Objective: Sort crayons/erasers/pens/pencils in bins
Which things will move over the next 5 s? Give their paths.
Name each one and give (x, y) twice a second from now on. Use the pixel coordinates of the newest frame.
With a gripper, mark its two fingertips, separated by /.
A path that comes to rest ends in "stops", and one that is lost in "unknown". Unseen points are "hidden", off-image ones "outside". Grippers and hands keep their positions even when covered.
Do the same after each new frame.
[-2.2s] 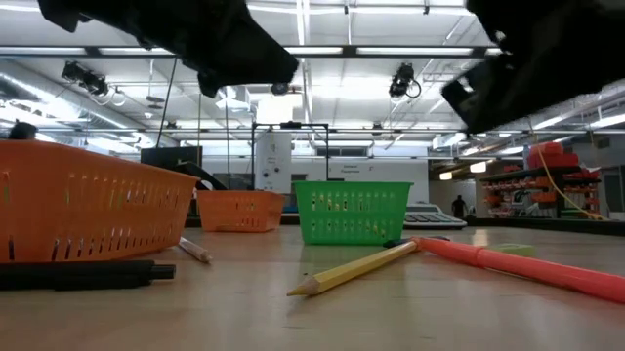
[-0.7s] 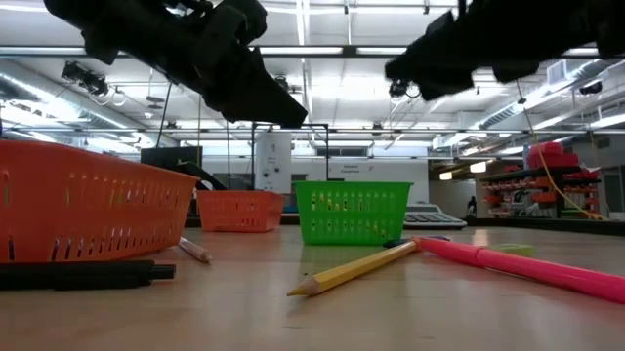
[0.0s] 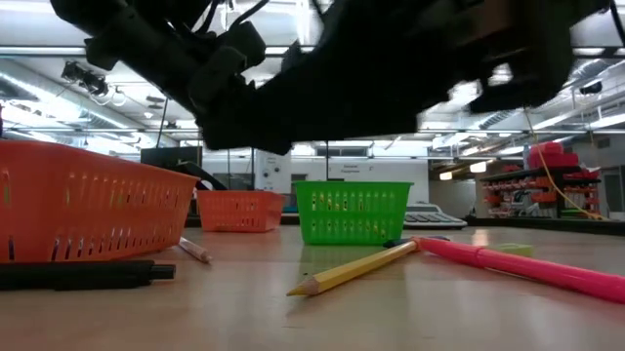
black pen: (76, 275) (76, 275) (76, 275) (76, 275) (79, 274) (105, 274) (156, 285) (156, 285) (163, 273) (199, 215) (235, 158)
yellow pencil: (355, 268) (355, 268) (355, 268) (355, 268) (355, 268) (355, 268) (355, 268) (356, 268) (368, 269) (414, 273) (461, 276)
robot's left gripper: (287, 150)/(289, 148) (278, 157)/(280, 155) (276, 157)/(278, 154) (276, 156)/(278, 153) (276, 155)/(278, 152) (276, 156)/(278, 153) (276, 156)/(278, 153) (275, 157)/(277, 154) (271, 161)/(273, 159) stops
robot's right gripper: (210, 138)/(206, 141) (135, 239)/(148, 236) (126, 230)/(148, 224) (153, 276)/(171, 260) (158, 273)/(167, 264) (224, 265)/(224, 262) (359, 137)/(356, 138) (258, 173)/(243, 169) (222, 289)/(201, 272) (222, 303)/(216, 298) (278, 186)/(269, 186)

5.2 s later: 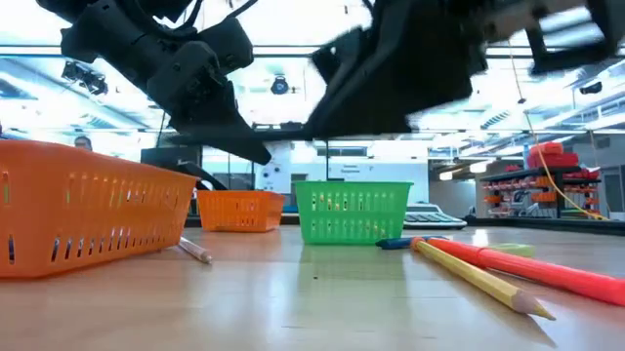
black pen: (249, 135) (260, 131) (270, 128) (273, 121) (269, 114) (282, 123) (269, 134) (195, 137) (133, 137) hidden hidden
robot's left gripper: (269, 160)/(269, 158) (281, 137)/(280, 131) (286, 125)/(281, 96) (281, 134)/(280, 112) (277, 138)/(276, 122) (276, 133)/(276, 131) (256, 146)/(255, 144) (163, 141)/(163, 141) (98, 144)/(99, 144) (76, 148)/(78, 148) (44, 163)/(44, 164)
robot's right gripper: (321, 132)/(312, 134) (343, 84)/(339, 84) (342, 116)/(339, 116) (321, 111)/(319, 111) (313, 107)/(311, 106) (311, 113)/(310, 113) (325, 110)/(321, 110) (400, 111)/(387, 118) (436, 149)/(423, 149) (450, 181)/(438, 177) (448, 179)/(436, 176)

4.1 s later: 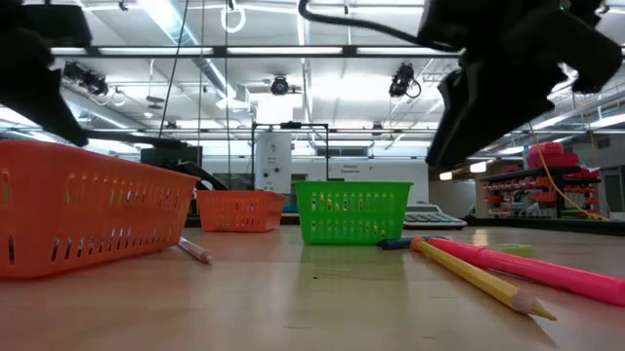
robot's left gripper: (85, 143)/(86, 143) (75, 151)/(76, 152) (41, 163)/(41, 165) (29, 168)/(29, 169) (94, 147)/(95, 149) (141, 149)/(142, 151) (208, 118)/(209, 118) (244, 107)/(245, 107) (285, 104)/(283, 103) (292, 36)/(289, 34) (277, 34)/(275, 33)
robot's right gripper: (444, 166)/(432, 164) (449, 180)/(437, 176) (448, 179)/(436, 176) (449, 179)/(436, 175) (448, 179)/(434, 175) (444, 176)/(431, 172) (512, 183)/(479, 190) (561, 98)/(503, 134) outside/(607, 227) (570, 144)/(523, 166) (516, 249)/(514, 241)

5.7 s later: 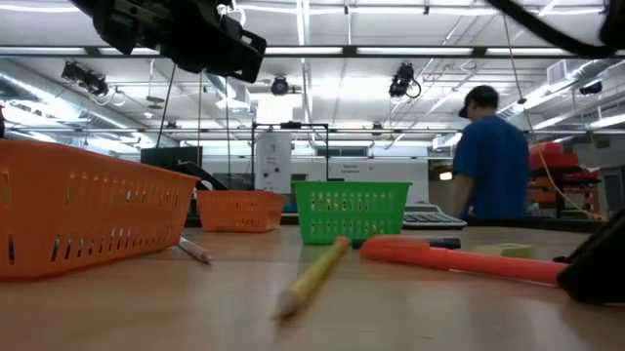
neon pink-orange pen: (498, 265) (495, 266) (491, 267) (490, 267) (490, 267) (490, 267) (490, 267) (489, 266) (488, 266) (487, 266) (484, 263)
yellow pencil: (312, 278) (281, 277) (249, 275) (242, 275) stops
robot's right gripper: outside outside outside (588, 202)/(563, 192) (440, 171)/(454, 177) (463, 197)/(470, 197) (538, 252)/(534, 248) (545, 290)/(534, 275) (586, 309)/(570, 295) (590, 312)/(576, 300) (586, 307)/(580, 302)

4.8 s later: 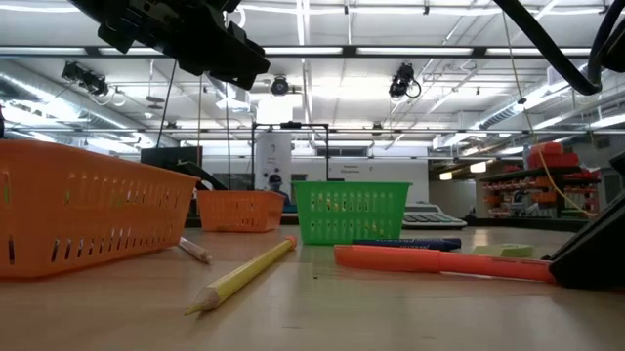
neon pink-orange pen: (485, 265) (468, 227) (401, 84) (363, 48) (348, 84) (318, 99) (286, 105) (272, 105) (268, 104) (270, 104) (242, 134)
robot's left gripper: (267, 67)/(265, 66) (269, 58)/(268, 57) (277, 44)/(274, 42) (293, 4)/(288, 3) (295, 17)/(286, 13) (291, 49)/(285, 42) (286, 91)/(282, 85) (285, 102)/(278, 97) (282, 110)/(277, 108) (277, 116)/(275, 117) (252, 149)/(251, 150)
robot's right gripper: (586, 308)/(581, 304) (553, 229)/(548, 225) (466, 59)/(465, 62) (410, 44)/(411, 46) (388, 73)/(388, 74) (360, 93)/(358, 93) (319, 93)/(318, 92) (304, 102)/(304, 102) (299, 97)/(299, 97) (299, 97)/(300, 97) (303, 101)/(305, 102)

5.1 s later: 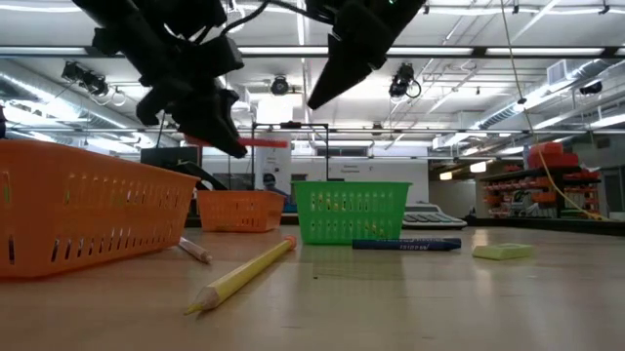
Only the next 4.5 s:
neon pink-orange pen: (235, 141) (197, 116) (160, 134) (123, 151) (103, 153) hidden hidden hidden hidden hidden
robot's left gripper: (245, 152)/(243, 153) (208, 129)/(206, 128) (153, 157)/(152, 156) (125, 164)/(125, 162) (104, 170)/(104, 168) (87, 175)/(86, 174) (83, 176)/(78, 171) (134, 98)/(131, 95) (162, 85)/(161, 84) (194, 78)/(194, 77)
robot's right gripper: (309, 106)/(311, 107) (339, 125)/(341, 127) (337, 124)/(340, 126) (337, 124)/(340, 126) (337, 124)/(340, 126) (337, 124)/(341, 126) (337, 124)/(341, 126) (332, 106)/(335, 116) (333, 83)/(336, 97) (360, 54)/(360, 75)

